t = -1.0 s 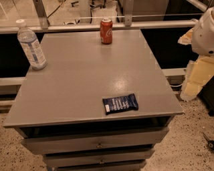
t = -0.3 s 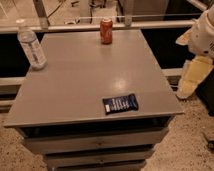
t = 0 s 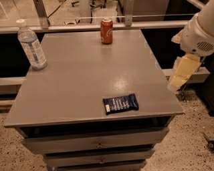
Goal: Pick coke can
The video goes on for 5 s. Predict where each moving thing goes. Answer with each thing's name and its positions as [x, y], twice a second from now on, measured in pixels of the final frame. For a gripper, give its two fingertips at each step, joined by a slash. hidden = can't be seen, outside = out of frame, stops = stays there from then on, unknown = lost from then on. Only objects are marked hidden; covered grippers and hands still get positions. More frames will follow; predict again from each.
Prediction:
robot gripper: [171, 89]/[173, 40] [156, 72]/[165, 30] [143, 56]/[159, 21] [141, 54]/[159, 19] [134, 50]/[151, 19] [123, 45]/[140, 19] [114, 42]/[130, 20] [105, 40]/[120, 22] [99, 38]/[113, 23] [100, 34]/[105, 28] [100, 32]/[103, 27]

